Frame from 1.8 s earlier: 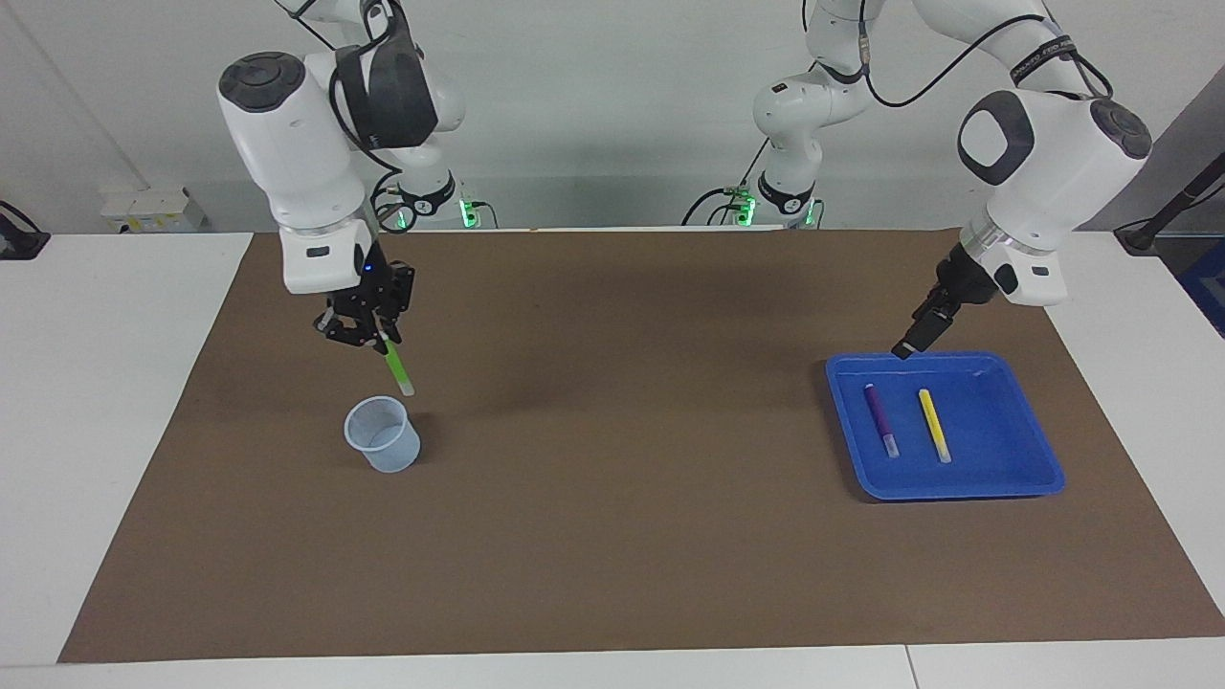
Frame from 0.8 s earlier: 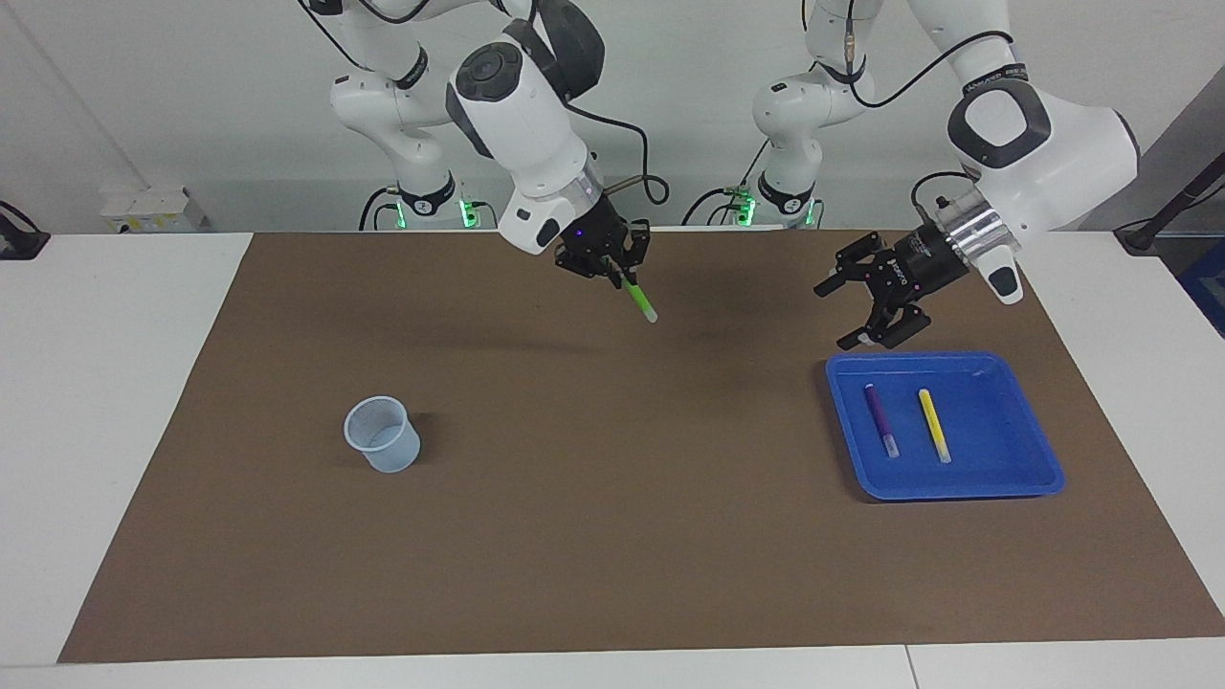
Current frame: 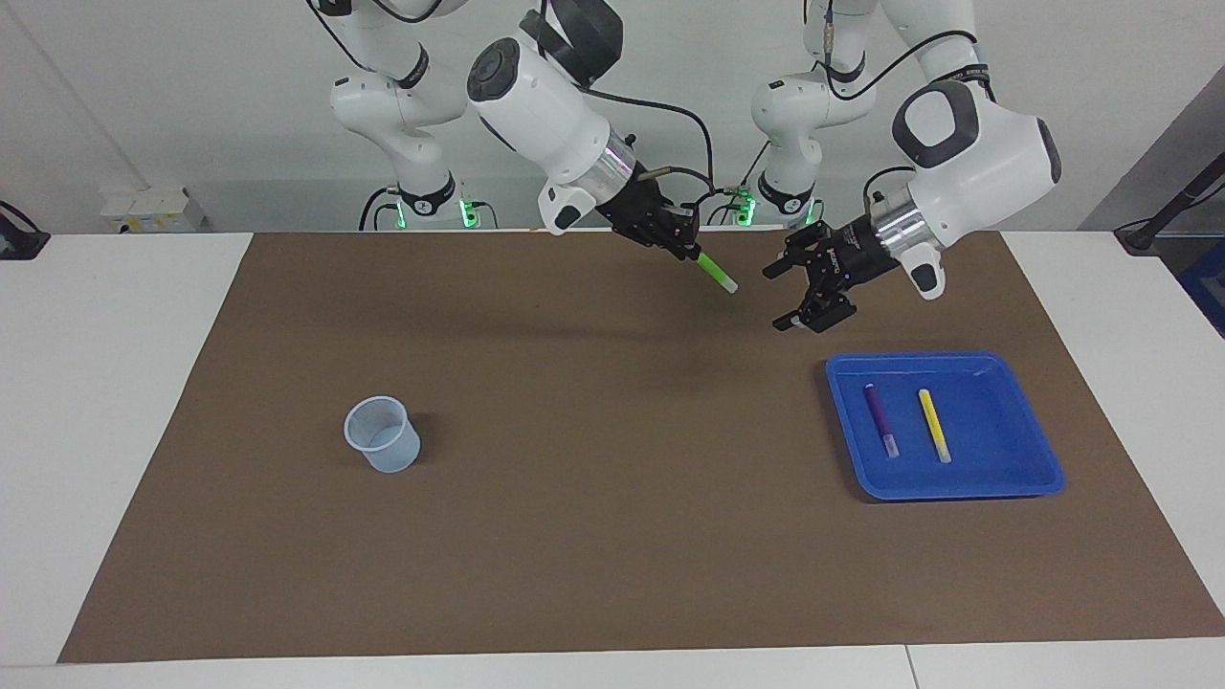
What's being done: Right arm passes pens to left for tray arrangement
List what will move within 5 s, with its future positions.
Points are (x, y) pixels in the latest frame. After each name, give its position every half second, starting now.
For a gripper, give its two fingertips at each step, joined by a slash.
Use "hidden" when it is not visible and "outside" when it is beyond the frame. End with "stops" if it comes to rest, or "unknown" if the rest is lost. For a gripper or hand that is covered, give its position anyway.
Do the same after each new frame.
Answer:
green pen: (706, 262) (706, 262) (716, 260) (716, 262) (719, 260) (727, 263) (763, 278) (847, 327) (918, 364) (977, 408) (1000, 427)
robot's left gripper: (766, 322)/(758, 274) (738, 303)/(735, 256) (718, 295)/(719, 251) (718, 286)/(718, 264) (721, 283)/(721, 274) (722, 280)/(723, 272) (764, 303)/(768, 297) (845, 347)/(854, 346) (914, 375)/(925, 374) (977, 424)/(988, 424) (1000, 443)/(1011, 442)
robot's right gripper: (688, 256)/(698, 256) (688, 257)/(698, 257) (697, 254)/(707, 253) (697, 254)/(707, 254) (700, 251)/(710, 250) (685, 254)/(714, 253) (585, 299)/(642, 281) (502, 317)/(561, 296) (406, 323)/(470, 299) (351, 280)/(419, 260) (380, 288)/(449, 265)

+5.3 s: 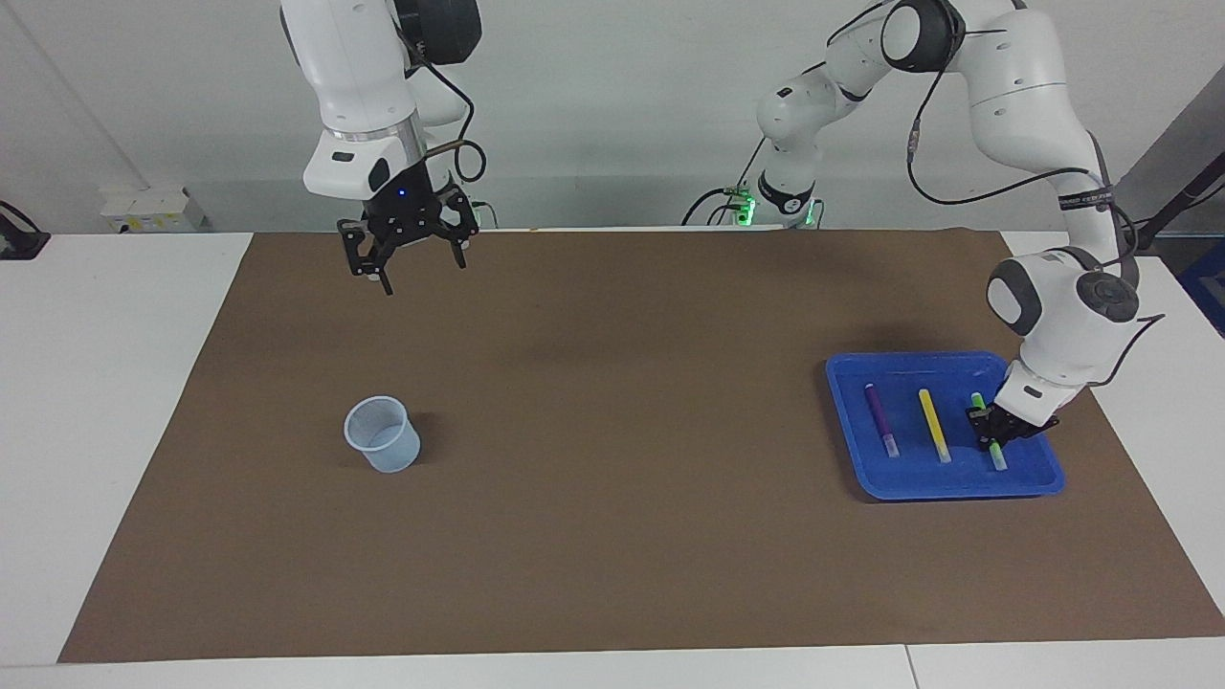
robot's left gripper: (986, 447)/(997, 446) (985, 447)/(998, 447) (968, 443)/(1019, 442) (969, 431)/(1027, 430) (947, 374)/(1009, 368) (915, 306)/(981, 297) (916, 286)/(982, 276) (928, 274)/(994, 263) (928, 270)/(994, 259) (932, 270)/(998, 258) (941, 270)/(1006, 257)
robot's right gripper: (387, 288)/(454, 264) (343, 278)/(411, 257) (343, 278)/(411, 258) (334, 279)/(402, 259) (319, 281)/(389, 262) stops

